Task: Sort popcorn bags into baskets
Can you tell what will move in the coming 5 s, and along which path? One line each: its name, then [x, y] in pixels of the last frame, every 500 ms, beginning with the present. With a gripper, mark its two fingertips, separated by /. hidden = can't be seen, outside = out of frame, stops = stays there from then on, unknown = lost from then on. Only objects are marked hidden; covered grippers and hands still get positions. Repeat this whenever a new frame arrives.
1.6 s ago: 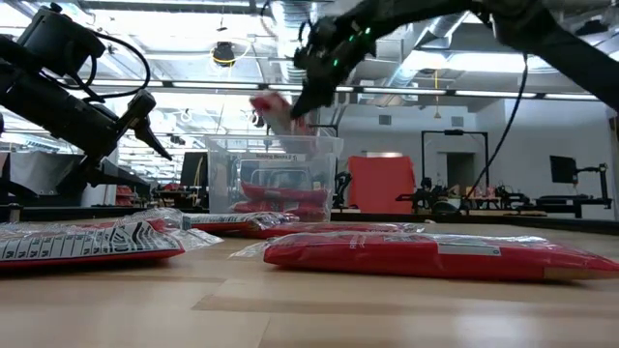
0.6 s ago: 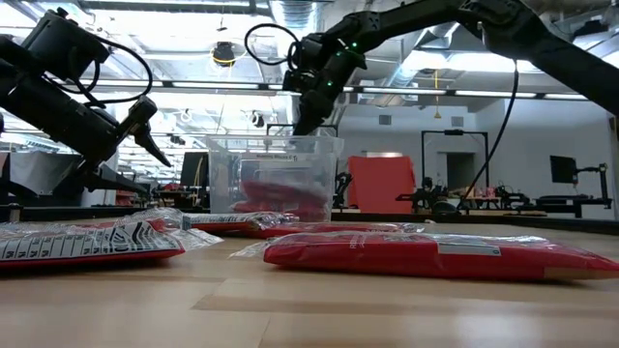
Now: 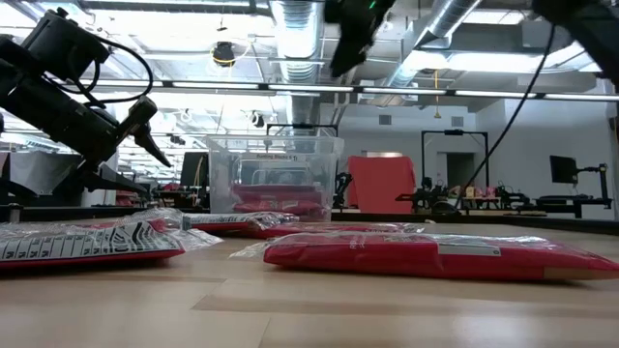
red popcorn bag: [329, 231] [329, 231] [329, 231] [328, 230] [337, 223] [332, 194] [310, 153] [289, 112] [279, 140] [278, 175] [278, 184]
red popcorn bag with printed instructions: [230, 223] [230, 223] [230, 223] [230, 222] [219, 223] [213, 225] stops
robot's right gripper: [331, 71]/[332, 80] [422, 29]/[419, 54] [369, 165]/[375, 185] [368, 236]/[374, 249] [380, 242]/[380, 242] [381, 161]/[381, 161] [374, 113]/[374, 113] [325, 77]/[325, 77] [295, 124]/[295, 124] [300, 157]/[301, 158] [303, 123]/[306, 127]

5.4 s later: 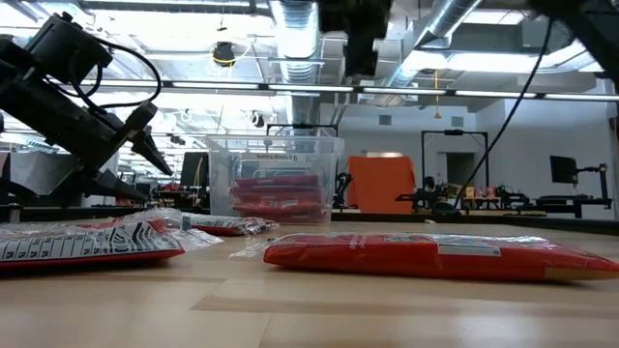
red popcorn bag: [437, 256] [437, 256] [437, 256] [437, 256] [439, 254] [421, 245] [373, 161] [325, 90] [286, 68] [286, 137] [286, 170]
robot's left gripper: [150, 198]/[172, 174] [149, 202]/[171, 179] [147, 208]/[168, 184] [145, 209]/[168, 184] [145, 210]/[167, 185] [140, 217]/[164, 193] stops
robot's right gripper: [354, 59]/[354, 75] [437, 46]/[429, 87] [529, 178]/[484, 213] [530, 160]/[479, 176] [511, 232]/[468, 224] [464, 266]/[458, 243] [429, 163]/[429, 163] [343, 51]/[343, 52] [298, 57]/[298, 57] [293, 133]/[293, 133] [301, 163]/[302, 163]

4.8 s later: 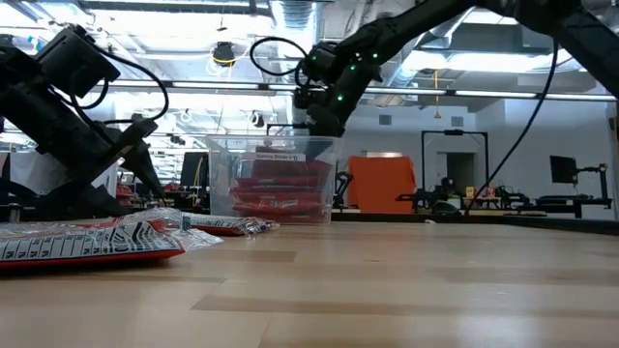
red popcorn bag with printed instructions: [215, 225] [215, 225] [215, 225] [220, 225] [241, 226] [262, 226] [265, 224] [268, 223] [268, 223] [269, 224] [270, 216]
robot's left gripper: [139, 219]/[164, 196] [139, 218]/[164, 195] [130, 228]/[154, 203] [143, 237]/[167, 211] [160, 243]/[186, 218] [204, 231]/[210, 226] [195, 251]/[196, 251] [199, 258]/[199, 258] [201, 257]/[201, 257] [203, 255]/[203, 255] [209, 246]/[210, 246]
robot's right gripper: [303, 160]/[303, 160] [297, 141]/[301, 143] [328, 31]/[326, 46] [375, 48]/[368, 67] [380, 90]/[384, 113] [381, 129]/[389, 149] [358, 135]/[371, 160] [335, 171]/[346, 196] [302, 204]/[318, 228] [302, 204]/[314, 229] [310, 217]/[311, 219]

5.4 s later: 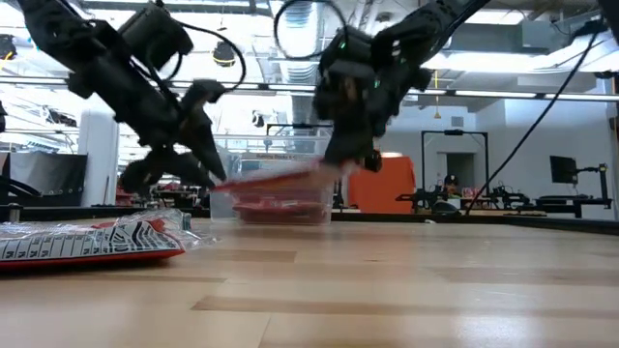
red popcorn bag with printed instructions: [280, 180] [282, 173] [283, 167] [284, 160] [283, 166] stops
red popcorn bag with printed instructions: [85, 242] [85, 242] [85, 242] [85, 242] [85, 242] [85, 242] [85, 242] [85, 242] [116, 242] [169, 246] [213, 244]
robot's left gripper: [220, 187]/[228, 178] [207, 145]/[213, 133] [188, 166]/[196, 156] [179, 175]/[188, 166] [180, 175]/[189, 167] [152, 171]/[159, 159] [35, 111]/[35, 109] outside outside [28, 273]/[28, 273] [158, 289]/[158, 289]
robot's right gripper: [319, 167]/[320, 168] [338, 79]/[338, 80] [319, 117]/[319, 117] [315, 156]/[314, 157] [311, 157]/[308, 156] [311, 94]/[310, 99] [345, 32]/[340, 49] outside/[361, 10] outside [452, 51]/[465, 87] [362, 133]/[376, 165]

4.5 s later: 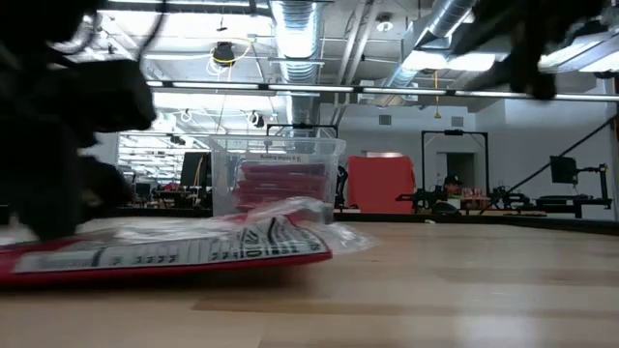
red popcorn bag with printed instructions: [169, 246] [213, 244] [258, 242] [286, 241] [274, 228] [288, 165] [293, 92] [291, 136] [284, 160] stops
robot's left gripper: [28, 273]/[28, 273] [158, 289]/[158, 289] [177, 287]/[177, 287] [191, 282]/[191, 282] [205, 266]/[205, 266] [222, 117]/[222, 117] [196, 97]/[196, 97] [187, 125]/[187, 125] [187, 139]/[187, 139] [198, 123]/[198, 123] [192, 1]/[192, 1]
robot's right gripper: [452, 51]/[465, 87] [362, 133]/[376, 165] [318, 162]/[313, 189] [351, 219]/[336, 244] [350, 236]/[350, 237] [330, 127]/[330, 127] [321, 78]/[321, 78] [314, 116]/[314, 116] [302, 147]/[302, 147] [311, 93]/[313, 95] outside

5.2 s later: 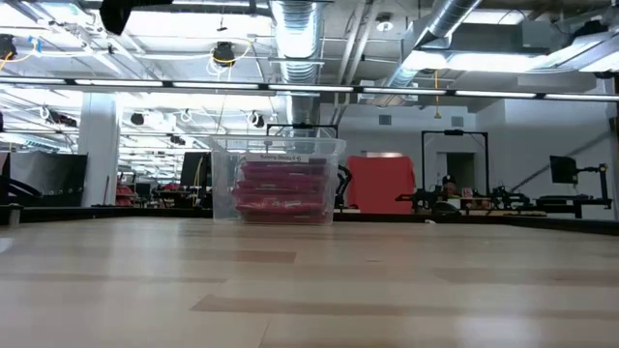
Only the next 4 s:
robot's left gripper: [182, 8]/[182, 7] [186, 55]/[186, 55] [186, 56]/[186, 56] [177, 91]/[177, 91] [174, 117]/[174, 117] [170, 149]/[170, 149] [168, 90]/[168, 90] [165, 103]/[165, 103] [165, 103]/[165, 103]
robot's right gripper: outside outside/[454, 8] outside [493, 22]/[476, 46] [480, 75]/[468, 93] [482, 102]/[472, 119] stops

